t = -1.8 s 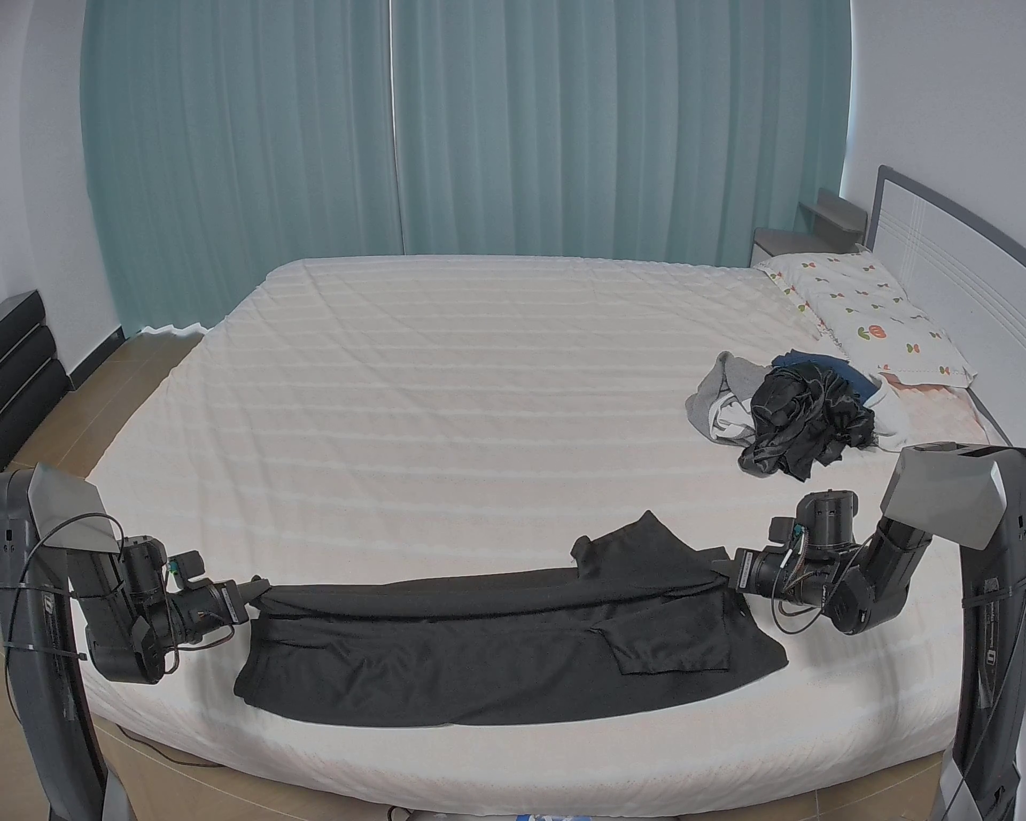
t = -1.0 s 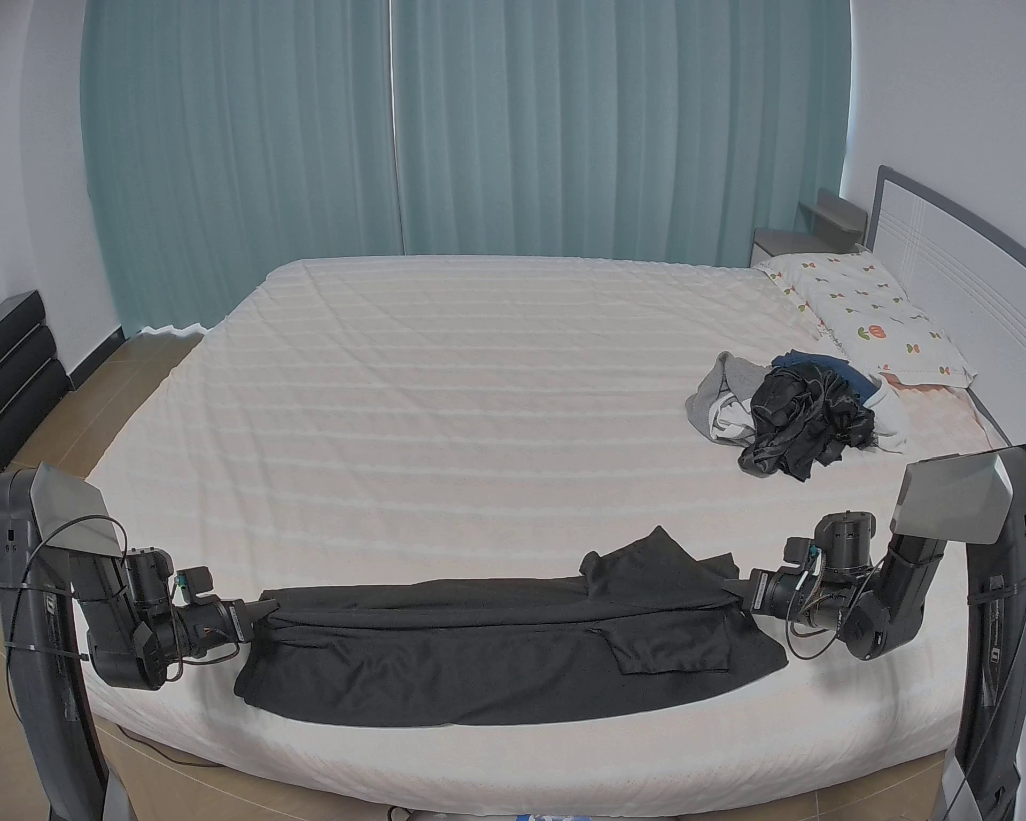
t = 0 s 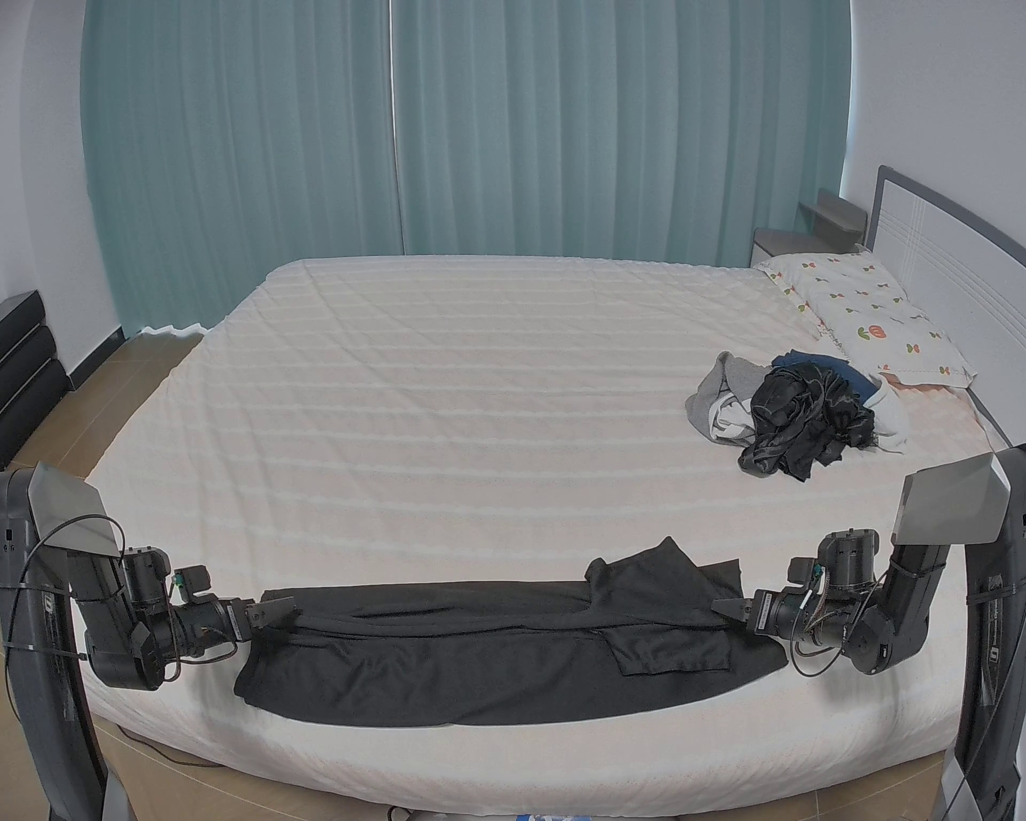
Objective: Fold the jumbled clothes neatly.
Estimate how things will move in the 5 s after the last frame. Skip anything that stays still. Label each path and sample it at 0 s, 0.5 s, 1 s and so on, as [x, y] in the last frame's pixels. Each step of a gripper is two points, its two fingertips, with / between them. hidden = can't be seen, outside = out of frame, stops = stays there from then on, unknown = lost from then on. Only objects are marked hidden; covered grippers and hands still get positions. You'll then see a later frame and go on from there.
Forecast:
black T-shirt: [516, 645] [516, 645] [516, 645] [516, 645] [516, 645] [517, 642] [521, 632] stops
robot's left gripper: [251, 600]/[291, 599] [250, 580]/[274, 551] [254, 593]/[291, 556] [273, 591]/[300, 569] [279, 581]/[282, 579] [277, 577]/[280, 576] [271, 559]/[273, 557] [282, 555]/[284, 553] [261, 559]/[302, 530] [273, 569]/[319, 551] [294, 575]/[297, 574]
robot's right gripper: [716, 597]/[752, 603] [731, 552]/[768, 578] [735, 542]/[768, 574] [728, 542]/[762, 573] [705, 541]/[741, 572] [724, 558]/[727, 560] [739, 535]/[742, 538] [745, 535]/[748, 538] [732, 519]/[765, 556] [736, 515]/[769, 552] [728, 529]/[764, 565]

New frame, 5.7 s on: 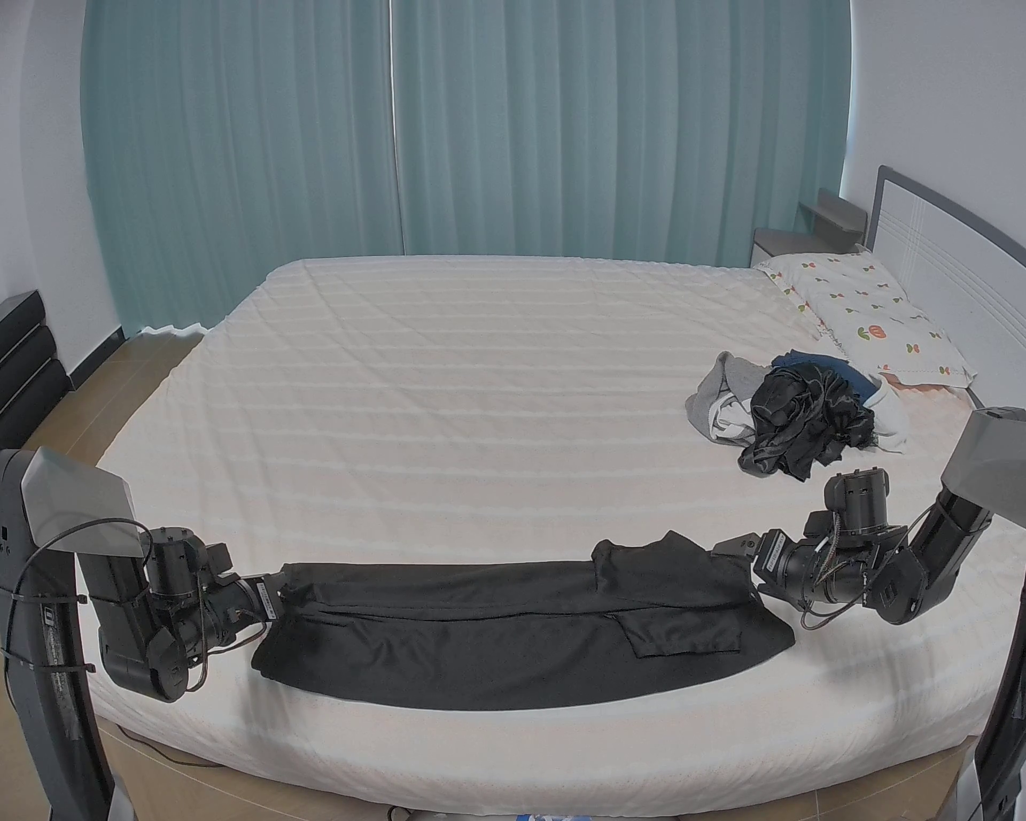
robot's left gripper: [279, 574]/[282, 573] [272, 586]/[275, 585] [269, 586]/[272, 585] [267, 583]/[270, 582] [251, 542]/[254, 541] [262, 556]/[265, 555] [298, 555]/[301, 553] [315, 589]/[318, 588] [319, 605]/[321, 603] stops
robot's right gripper: [717, 546]/[761, 583] [717, 575]/[762, 613] [706, 563]/[751, 605] [731, 580]/[734, 582] [742, 534]/[744, 536] [741, 560]/[744, 563] [744, 591]/[746, 593] [726, 557]/[771, 591] [695, 529]/[742, 554] [682, 551]/[728, 568] [722, 566]/[725, 567]

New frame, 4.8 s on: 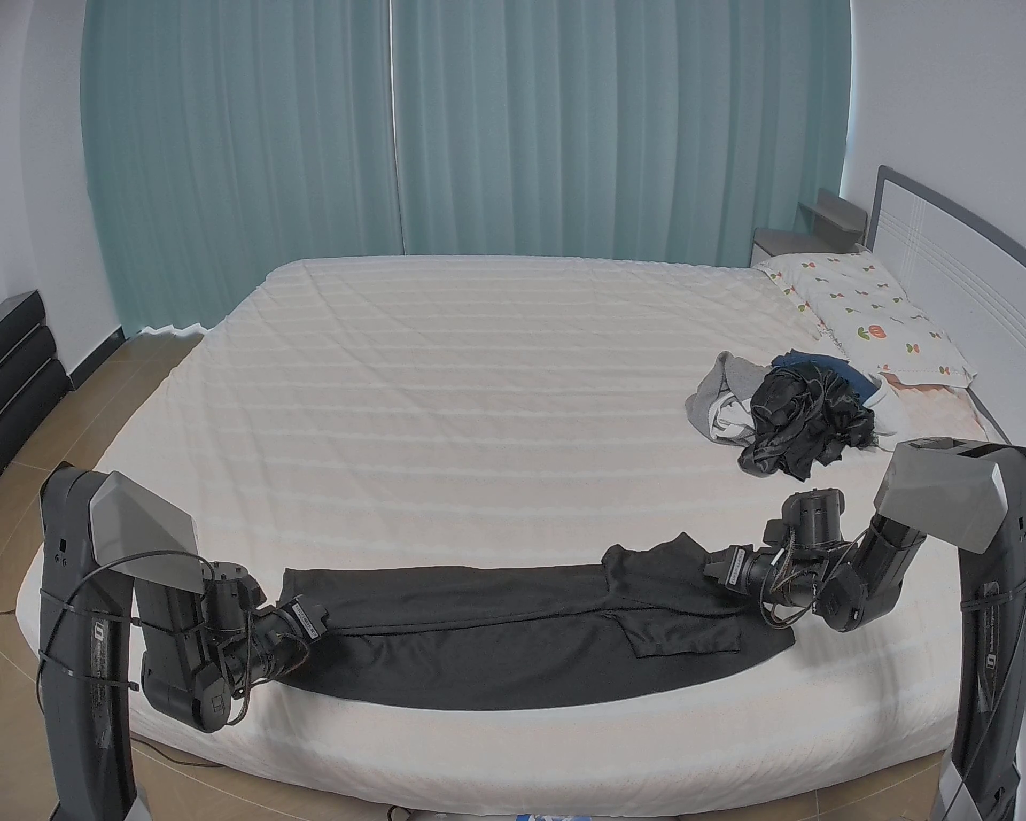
robot's left gripper: [320, 609]/[323, 608] [320, 610]/[323, 608] [320, 610]/[323, 609] [311, 591]/[313, 589] [282, 561]/[284, 559] [290, 564]/[292, 562] [266, 571]/[304, 525] [275, 585]/[318, 546] [284, 574]/[287, 572] [284, 573]/[286, 571] [279, 568]/[281, 566]
robot's right gripper: [711, 565]/[716, 567] [732, 568]/[735, 569] [742, 581]/[745, 582] [728, 572]/[771, 588] [742, 534]/[781, 562] [738, 536]/[772, 571] [734, 540]/[768, 574] [734, 537]/[768, 571] [732, 527]/[766, 561] [714, 531]/[751, 560] [734, 532]/[737, 535]

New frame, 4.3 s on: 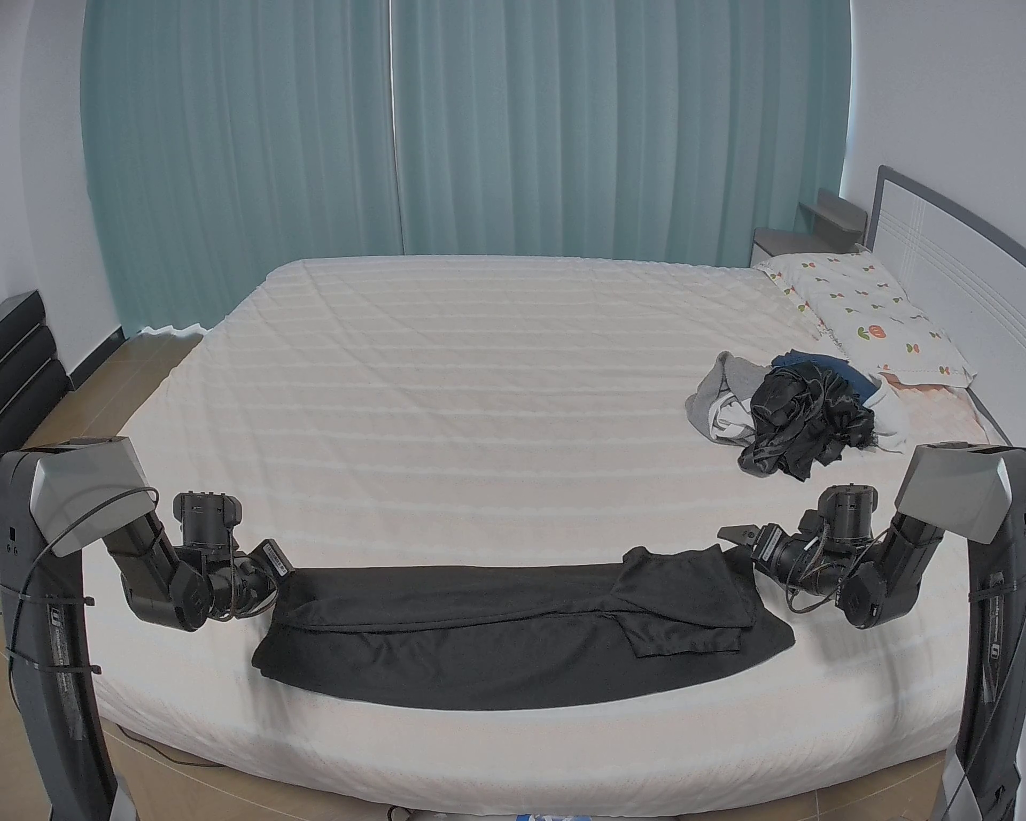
black T-shirt: [527, 630] [526, 629] [525, 628] [524, 627] [523, 622] [521, 605] [519, 595] stops
robot's left gripper: [284, 573]/[286, 571] [283, 573]/[285, 570] [280, 565]/[282, 563] [258, 585]/[299, 541] [242, 600]/[286, 552] [256, 643]/[296, 592] [260, 648]/[306, 604] [277, 632]/[280, 629] [267, 646]/[274, 641] [257, 647]/[292, 591] [249, 631]/[280, 573]
robot's right gripper: [720, 528]/[756, 560] [729, 542]/[734, 546] [733, 532]/[737, 535] [728, 511]/[763, 545] [727, 528]/[762, 573] [717, 551]/[744, 606] [716, 552]/[743, 607] [713, 557]/[741, 612] [699, 564]/[730, 617] [667, 571]/[704, 621] [653, 575]/[692, 624]

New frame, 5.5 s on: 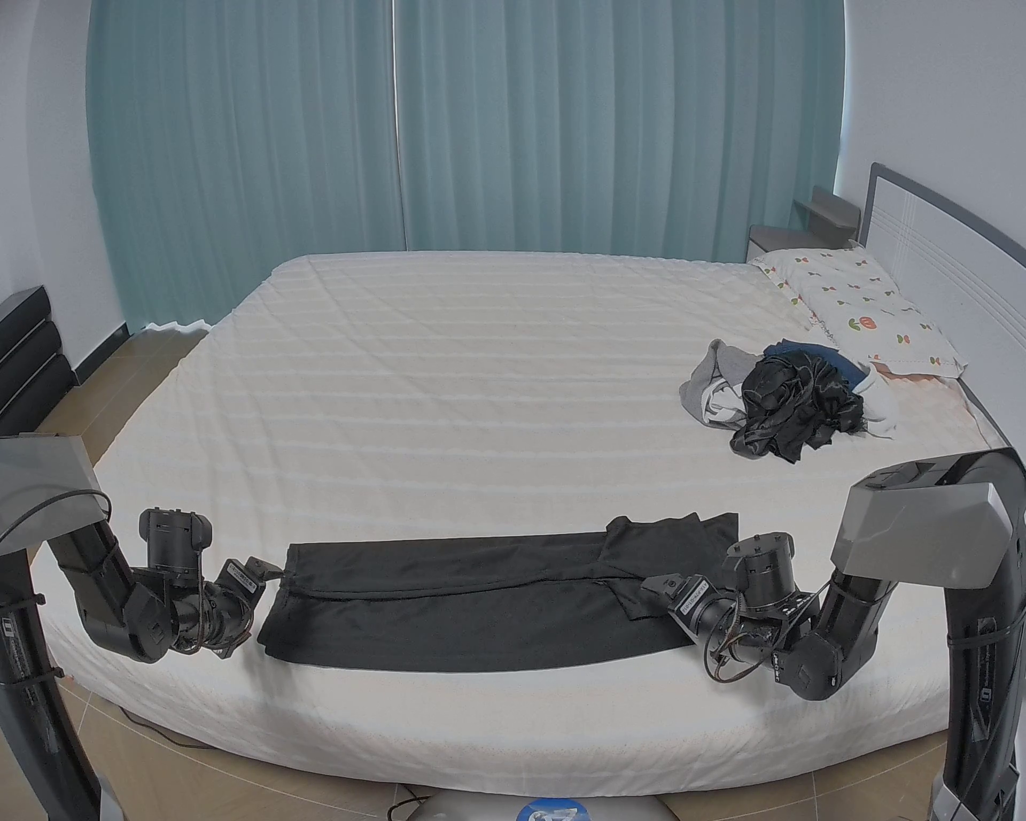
black T-shirt: [515, 597] [515, 597] [515, 597] [515, 598] [515, 598] [515, 598] [520, 604] [534, 612] stops
robot's left gripper: [248, 631]/[280, 572] [248, 631]/[280, 573] [248, 631]/[280, 574] [248, 633]/[280, 576] [247, 636]/[283, 582] [239, 624]/[275, 569] [241, 616]/[283, 567] [255, 627]/[298, 584] [272, 607]/[321, 568] [285, 593]/[342, 572] [295, 601]/[354, 585]
robot's right gripper: [649, 577]/[690, 625] [654, 569]/[694, 616] [676, 598]/[679, 601] [682, 605]/[684, 608] [669, 610]/[697, 636] [708, 545]/[744, 596] [731, 522]/[761, 576] [725, 528]/[755, 582] [720, 543]/[751, 596] [710, 564]/[742, 614] [701, 572]/[735, 620]

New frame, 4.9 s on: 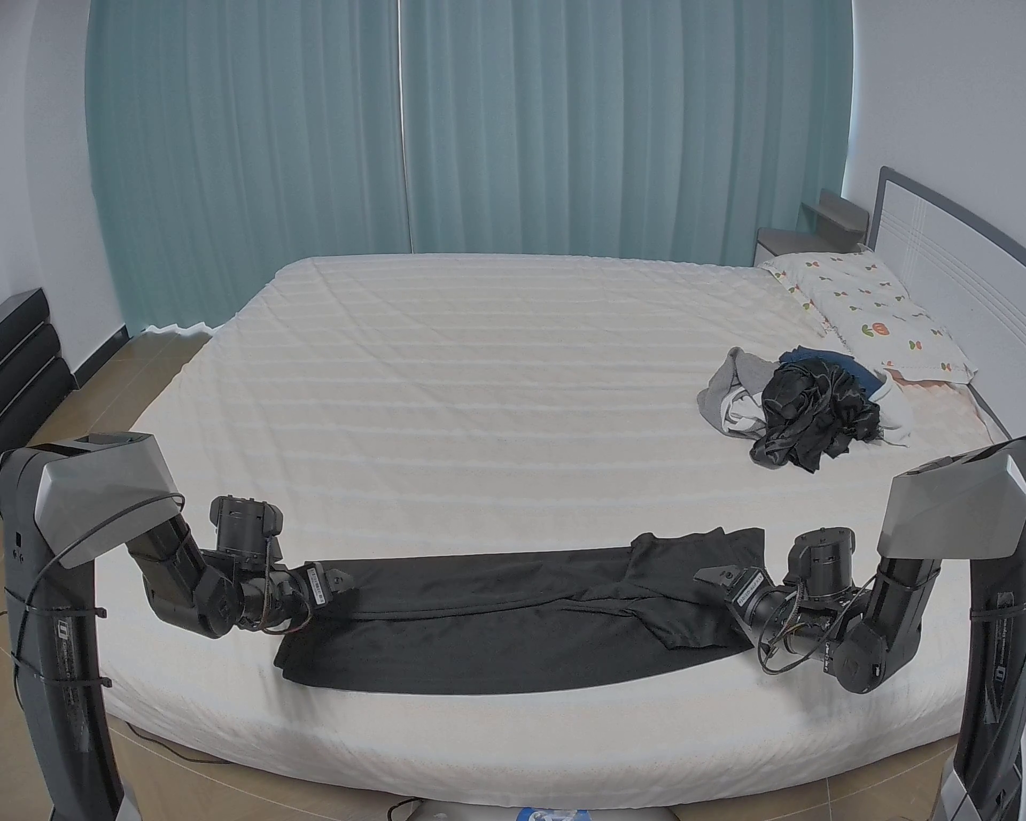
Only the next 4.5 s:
black T-shirt: [535, 616] [535, 616] [535, 615] [535, 613] [534, 606] [533, 599] [526, 594] [511, 592] [489, 591] [458, 588]
robot's left gripper: [293, 599]/[352, 582] [302, 605]/[358, 591] [324, 597]/[329, 596] [322, 589]/[327, 588] [322, 584]/[327, 583] [322, 583]/[327, 582] [325, 566]/[329, 564] [333, 566]/[338, 563] [350, 554]/[356, 551] [415, 539]/[421, 536]
robot's right gripper: [701, 571]/[736, 619] [700, 575]/[734, 623] [700, 575]/[734, 623] [700, 575]/[734, 623] [702, 565]/[735, 615] [734, 522]/[762, 576] [735, 518]/[762, 572] [736, 523]/[763, 577] stops

